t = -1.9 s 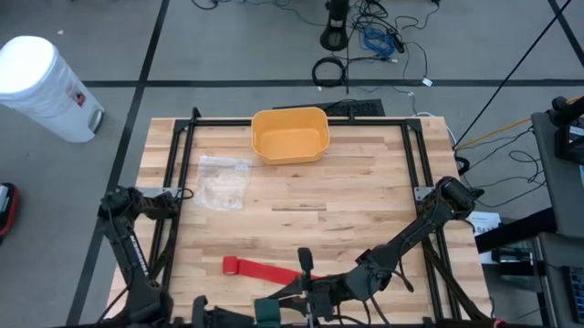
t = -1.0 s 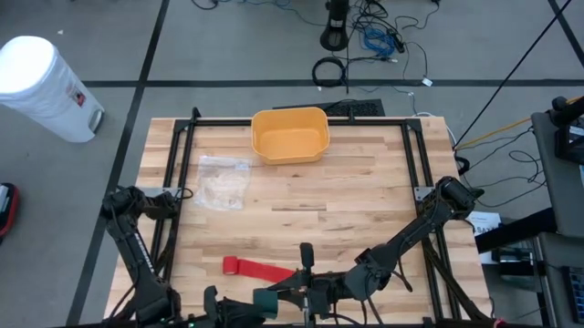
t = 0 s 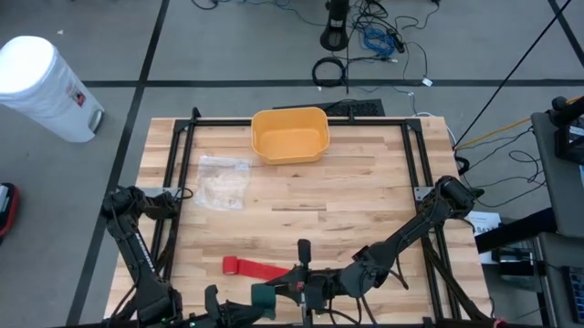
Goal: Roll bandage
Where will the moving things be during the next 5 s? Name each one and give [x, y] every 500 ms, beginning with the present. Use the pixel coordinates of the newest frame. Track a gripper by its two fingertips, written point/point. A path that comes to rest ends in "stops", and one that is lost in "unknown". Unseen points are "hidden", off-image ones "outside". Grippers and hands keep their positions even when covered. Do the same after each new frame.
dark green bandage roll: [264, 299] [262, 294] [263, 293] [263, 296] [265, 300] [264, 297] [264, 296] [264, 296] [264, 296] [265, 296] [287, 303]
robot's left gripper: [265, 310]/[265, 311] [260, 295]/[260, 295] [261, 288]/[263, 292] [260, 282]/[263, 286] [252, 286]/[255, 291] [271, 305]/[272, 311] [270, 289]/[272, 295] [264, 302]/[266, 308] [271, 292]/[273, 298] [263, 281]/[266, 287] [255, 306]/[256, 312]
robot's right gripper: [265, 287]/[265, 285] [265, 287]/[265, 284] [266, 287]/[265, 285] [266, 288]/[266, 286] [266, 290]/[266, 288] [266, 289]/[266, 287] [266, 288]/[266, 286] [266, 288]/[266, 286] [266, 288]/[266, 285] [267, 291]/[267, 289] [289, 293]/[289, 291]

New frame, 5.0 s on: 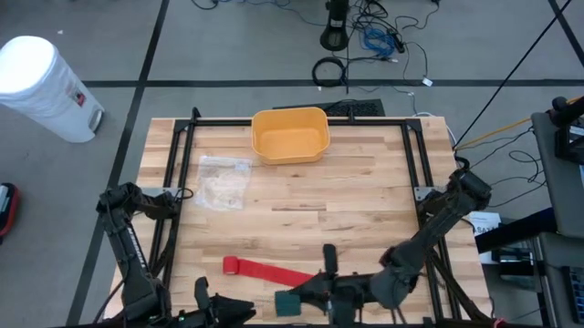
dark green bandage roll: [287, 303] [332, 259] [357, 241] [348, 233] [343, 228] hidden hidden hidden hidden [358, 220] [358, 220]
robot's left gripper: [255, 306]/[256, 312] [254, 307]/[255, 313] [254, 306]/[256, 313] [256, 304]/[258, 311] [257, 303]/[259, 309] [262, 296]/[264, 302] [268, 281]/[271, 288] [269, 280]/[271, 287] [262, 278]/[264, 286] [261, 212]/[263, 219] [247, 172]/[249, 178]
robot's right gripper: [289, 293]/[289, 291] [338, 250]/[338, 248] [360, 234]/[360, 233] [346, 228]/[347, 227] [344, 225]/[345, 223] [347, 215]/[348, 214] [358, 212]/[358, 211] [360, 217]/[361, 214] [359, 216]/[361, 208] [333, 234]/[334, 223] [331, 250]/[329, 239]

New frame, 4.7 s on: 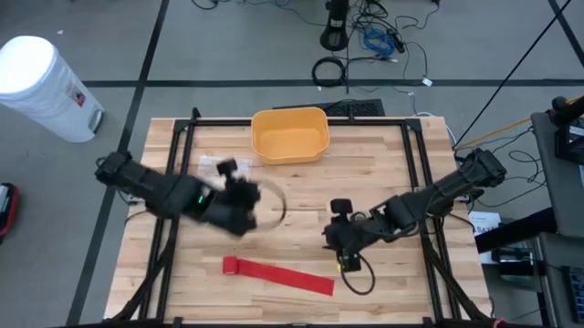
clear plastic zip bag: [223, 183] [223, 183] [223, 183] [223, 183] [223, 182] [246, 192] [283, 226] [285, 246] [273, 251] [266, 247] [267, 245]
robot's left gripper: [258, 181]/[260, 188] [246, 180]/[249, 185] [240, 187]/[248, 196] [237, 191]/[246, 198] [236, 193]/[243, 200] [256, 213]/[256, 213] [276, 248]/[276, 248] [262, 268]/[262, 268] [234, 257]/[234, 257] [227, 258]/[227, 258] [227, 257]/[227, 257]
robot's right gripper: [324, 245]/[322, 234] [332, 251]/[330, 240] [328, 244]/[327, 233] [328, 243]/[327, 232] [326, 242]/[325, 231] [324, 238]/[324, 227] [323, 235]/[323, 224] [318, 239]/[317, 228] [317, 240]/[316, 228] [306, 248]/[304, 236] [305, 241]/[304, 229]

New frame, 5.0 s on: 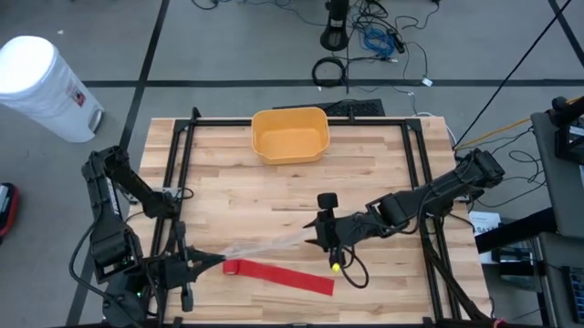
clear plastic zip bag: [267, 245] [265, 249] [266, 253] [274, 251] [278, 241] [281, 236] [283, 233] [285, 226] [282, 209] [284, 212] [287, 220]
robot's left gripper: [227, 257]/[227, 257] [227, 258]/[227, 258] [228, 264]/[228, 267] [229, 255]/[231, 268] [249, 239]/[253, 251] [266, 220]/[274, 237] [275, 224]/[278, 234] [275, 225]/[275, 225] [265, 210]/[265, 210] [267, 217]/[267, 217] [279, 230]/[279, 230]
robot's right gripper: [305, 241]/[304, 229] [302, 241]/[300, 234] [304, 241]/[304, 240] [314, 229]/[314, 229] [319, 223]/[319, 223] [317, 218]/[317, 218] [316, 219]/[316, 218] [314, 211]/[314, 210] [322, 210]/[325, 202] [289, 223]/[294, 214] [289, 235]/[291, 226]

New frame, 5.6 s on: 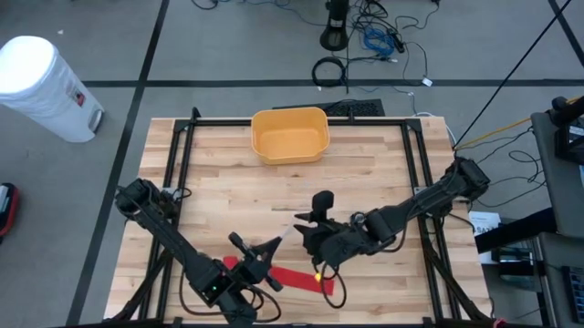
clear plastic zip bag: [291, 230] [292, 232] [292, 233] [293, 233] [293, 234] [302, 249] [318, 283] [334, 302] stops
robot's left gripper: [281, 237]/[281, 237] [282, 239]/[282, 239] [282, 239]/[282, 239] [282, 239]/[282, 239] [282, 239]/[282, 239] [284, 256]/[287, 263] [296, 262]/[293, 274] [318, 258]/[309, 270] [347, 255]/[335, 274] [350, 246]/[339, 263] [350, 252]/[337, 269]
robot's right gripper: [295, 224]/[295, 216] [299, 233]/[297, 225] [295, 230]/[294, 226] [295, 237]/[292, 229] [294, 233]/[292, 229] [309, 246]/[308, 246] [332, 283]/[332, 283] [350, 310]/[350, 310] [356, 318]/[356, 318] [355, 317]/[355, 317] [349, 311]/[349, 311]

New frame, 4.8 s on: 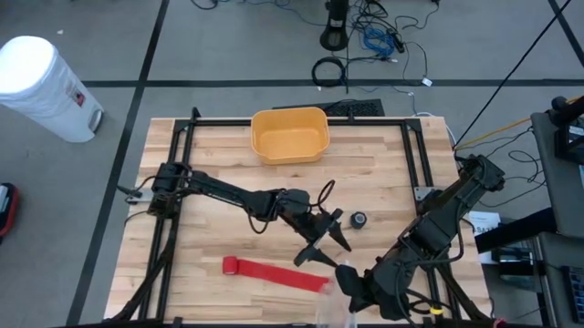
clear plastic zip bag: [337, 298] [334, 299] [333, 297] [329, 294] [318, 282] [333, 254] [323, 241] [306, 233] [290, 224] [289, 227] [287, 230]
robot's left gripper: [350, 250]/[338, 267] [347, 261]/[336, 273] [345, 265]/[339, 273] [342, 268]/[341, 269] [344, 253]/[344, 254] [338, 243]/[338, 244] [313, 217]/[313, 217] [298, 217]/[298, 217] [265, 210]/[266, 211] [261, 208]/[261, 209] [255, 214]/[255, 215]
robot's right gripper: [351, 313]/[351, 313] [349, 311]/[349, 311] [345, 306]/[345, 306] [344, 305]/[344, 305] [330, 288]/[328, 285] [331, 286]/[327, 275] [325, 243]/[327, 231] [326, 232]/[327, 222] [331, 228]/[332, 218] [304, 226]/[304, 216] [292, 227]/[291, 216]

